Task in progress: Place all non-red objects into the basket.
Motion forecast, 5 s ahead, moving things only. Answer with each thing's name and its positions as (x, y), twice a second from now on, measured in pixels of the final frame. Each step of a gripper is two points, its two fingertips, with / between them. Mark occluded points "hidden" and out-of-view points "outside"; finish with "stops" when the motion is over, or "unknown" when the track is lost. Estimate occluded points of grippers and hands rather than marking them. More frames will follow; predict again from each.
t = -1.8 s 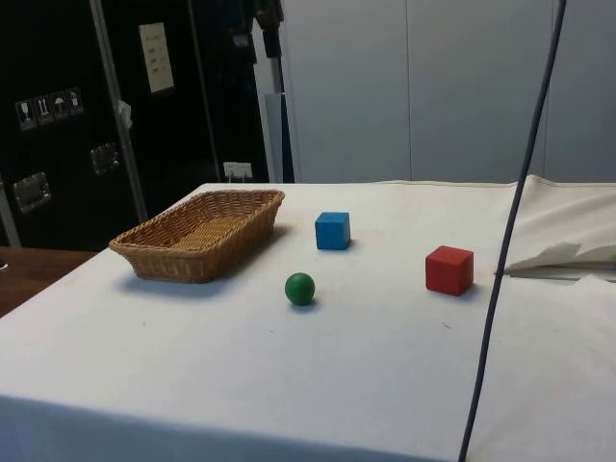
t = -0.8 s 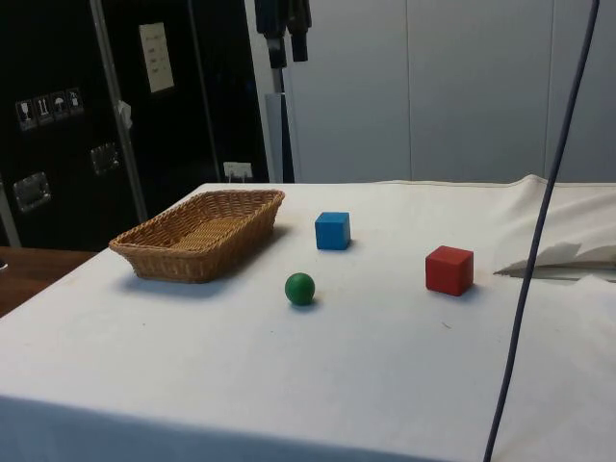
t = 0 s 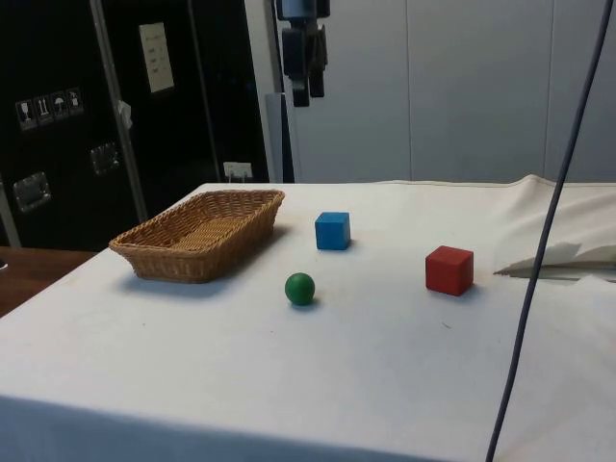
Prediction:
black two-finger gripper: (301, 105)/(317, 96) (314, 128)/(326, 116) (316, 151)/(330, 136) (319, 179)/(338, 161) (318, 193)/(337, 175) (319, 204)/(335, 187) (320, 214)/(334, 197) (322, 226)/(335, 210) (322, 235)/(335, 218) (323, 238)/(333, 222) (324, 238)/(331, 224)

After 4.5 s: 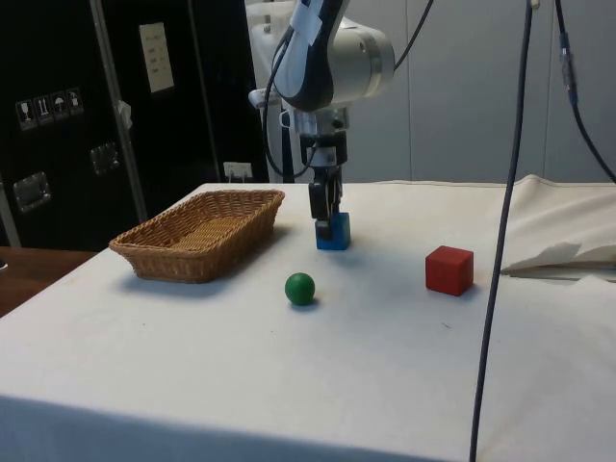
blue cube: (333, 231) (331, 232) (321, 205) (309, 182) (288, 170) (267, 159) (252, 175) (238, 192) (235, 202) (236, 211) (236, 218)
black two-finger gripper: (323, 238)/(333, 222) (324, 238)/(331, 224) (313, 211)/(322, 199) (300, 187)/(311, 177) (278, 175)/(292, 165) (257, 164)/(272, 154) (243, 180)/(259, 171) (228, 197)/(246, 188) (224, 204)/(246, 193) (223, 210)/(248, 196) (222, 209)/(250, 193)

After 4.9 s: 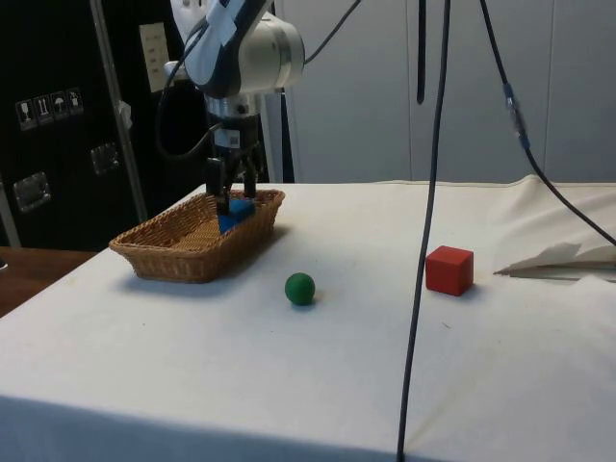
black two-finger gripper: (222, 214)/(250, 197) (221, 191)/(250, 177) (220, 168)/(250, 156) (228, 147)/(257, 137) (247, 136)/(275, 128) (268, 134)/(295, 127) (285, 135)/(310, 126) (299, 135)/(324, 125) (313, 135)/(337, 123) (306, 145)/(331, 131) (291, 167)/(319, 151)

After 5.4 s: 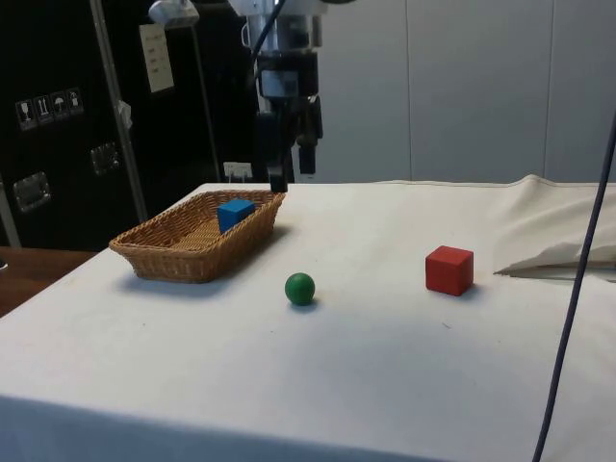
green ball: (299, 289) (299, 289) (299, 289) (299, 289) (299, 289) (299, 289) (299, 289) (299, 291) (291, 259) (285, 223) (275, 193)
black two-finger gripper: (278, 191)/(307, 173) (275, 223)/(302, 203) (275, 258)/(299, 233) (280, 274)/(301, 248) (288, 282)/(306, 256) (287, 299)/(304, 271) (288, 307)/(302, 283) (290, 307)/(300, 289) (281, 275)/(292, 258) (275, 238)/(287, 222) (265, 208)/(278, 193)

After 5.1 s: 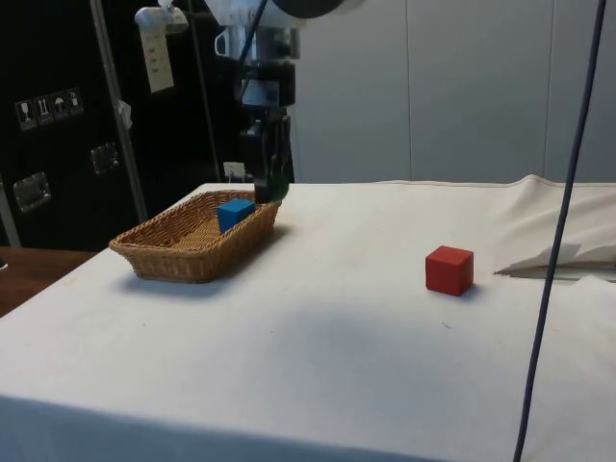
green ball: (273, 187) (254, 181) (226, 186) (211, 197) (209, 206) (208, 217) (207, 236) (214, 241) stops
black two-finger gripper: (263, 202)/(276, 188) (244, 195)/(259, 182) (215, 199)/(231, 187) (200, 211)/(216, 198) (197, 219)/(214, 206) (196, 229)/(214, 215) (192, 242)/(213, 226) (187, 249)/(216, 229) (183, 230)/(217, 210) (186, 202)/(221, 184) (192, 176)/(228, 159)

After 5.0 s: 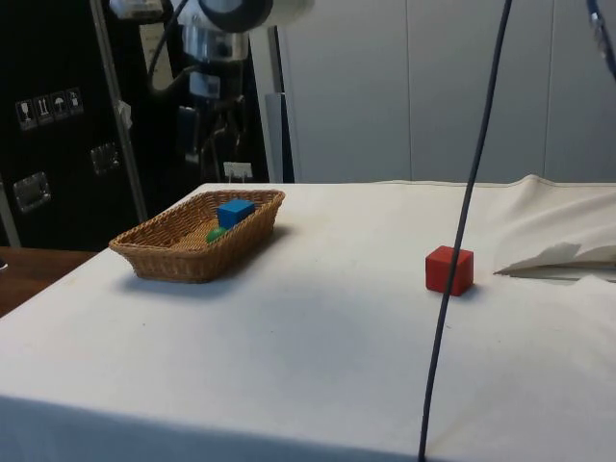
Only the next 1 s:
black two-finger gripper: (192, 176)/(228, 159) (214, 159)/(244, 143) (228, 152)/(256, 139)

